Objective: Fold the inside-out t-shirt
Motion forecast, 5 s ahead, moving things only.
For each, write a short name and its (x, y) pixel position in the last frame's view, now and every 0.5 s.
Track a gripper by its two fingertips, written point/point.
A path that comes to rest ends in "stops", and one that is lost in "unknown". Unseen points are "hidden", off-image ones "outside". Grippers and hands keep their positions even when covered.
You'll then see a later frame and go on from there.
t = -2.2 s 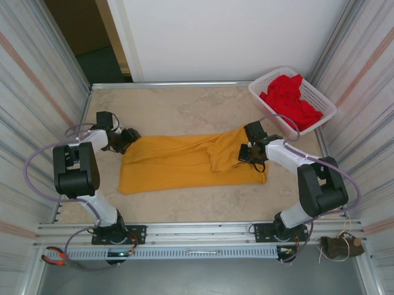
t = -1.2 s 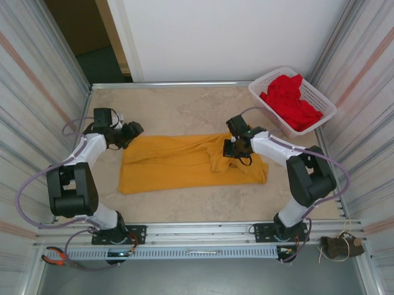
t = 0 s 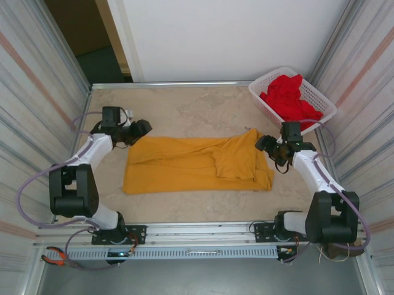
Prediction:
orange t-shirt: (199, 163) (199, 163) (199, 163) (203, 164) (208, 164) (209, 164) (198, 164) (191, 165) (186, 166) (181, 168) (180, 167)
robot's left gripper: (143, 136)/(152, 129) (198, 147)/(208, 144) (213, 162)/(223, 159) (214, 160)/(224, 158) (170, 139)/(180, 135) (170, 159)/(180, 155) (161, 138)/(170, 132) (146, 136)/(153, 128) (134, 135)/(140, 126) (140, 146)/(146, 138) (151, 175)/(161, 169)
robot's right gripper: (258, 146)/(272, 156) (260, 151)/(271, 162) (248, 150)/(258, 159) (247, 157)/(248, 158) (257, 151)/(257, 151) (260, 143)/(260, 143) (231, 139)/(231, 139) (195, 144)/(196, 144) (148, 147)/(164, 147) (181, 162)/(197, 161) (187, 145)/(201, 147)

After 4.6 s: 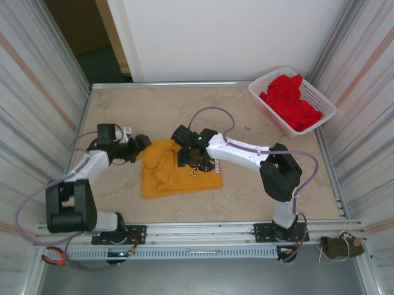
orange t-shirt: (180, 168) (180, 167) (180, 167) (180, 166) (179, 166) (177, 168) (175, 169) (187, 166) (200, 161) (201, 161) (203, 160)
robot's left gripper: (145, 152)/(152, 143) (150, 178)/(161, 172) (158, 180)/(162, 177) (157, 176)/(157, 176) (151, 189)/(151, 188) (136, 194)/(143, 187) (159, 178)/(167, 172) (154, 184)/(162, 176) (184, 139)/(192, 136) (170, 120)/(179, 117) (175, 137)/(184, 134)
robot's right gripper: (184, 162)/(200, 161) (185, 145)/(199, 148) (187, 144)/(188, 144) (174, 127)/(174, 127) (159, 136)/(159, 136) (160, 134)/(172, 137) (199, 136)/(210, 139) (215, 149)/(215, 149) (231, 181)/(237, 185) (242, 133)/(254, 140) (231, 140)/(238, 143)

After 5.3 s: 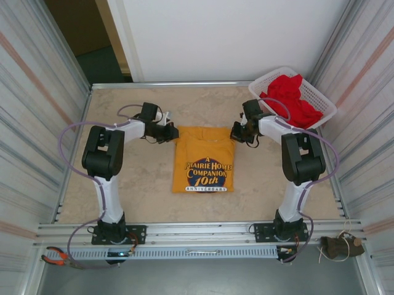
orange t-shirt: (204, 160) (208, 154) (209, 152) (208, 154) (207, 156) (205, 157) (205, 157) (203, 131) (202, 105) (202, 130) (201, 149)
robot's left gripper: (180, 137)/(180, 137) (178, 131)/(178, 131) (181, 129)/(186, 126) (186, 142)/(191, 140) (170, 128)/(179, 124) (171, 136)/(182, 134) (179, 137)/(187, 135) (185, 138)/(186, 138) (179, 90)/(180, 90) (179, 117)/(179, 117) (174, 142)/(175, 142)
robot's right gripper: (232, 138)/(232, 138) (231, 122)/(233, 122) (229, 122)/(236, 125) (225, 143)/(230, 146) (230, 126)/(243, 133) (226, 133)/(238, 139) (217, 134)/(228, 139) (221, 135)/(222, 135) (223, 92)/(223, 92) (227, 116)/(227, 116) (225, 136)/(226, 136)

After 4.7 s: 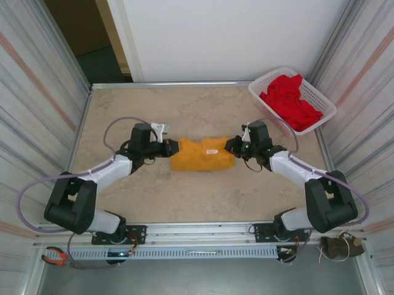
orange t-shirt: (203, 154) (201, 146) (199, 147) (199, 147) (199, 146) (199, 146) (199, 146) (199, 146) (182, 134) (159, 120) (148, 117)
robot's left gripper: (180, 146)/(180, 146) (173, 141)/(173, 141) (166, 136)/(176, 136) (179, 145)/(188, 144) (177, 149)/(186, 147) (184, 143)/(193, 141) (172, 143)/(183, 139) (165, 149)/(176, 144) (183, 148)/(185, 148) (149, 112)/(150, 112) (121, 117)/(138, 113)
robot's right gripper: (225, 145)/(225, 146) (222, 132)/(222, 132) (224, 125)/(234, 129) (214, 138)/(214, 138) (223, 137)/(223, 137) (207, 144)/(207, 144) (212, 140)/(213, 140) (213, 141)/(213, 141) (214, 143)/(214, 143) (220, 118)/(233, 125) (257, 131)/(276, 142)

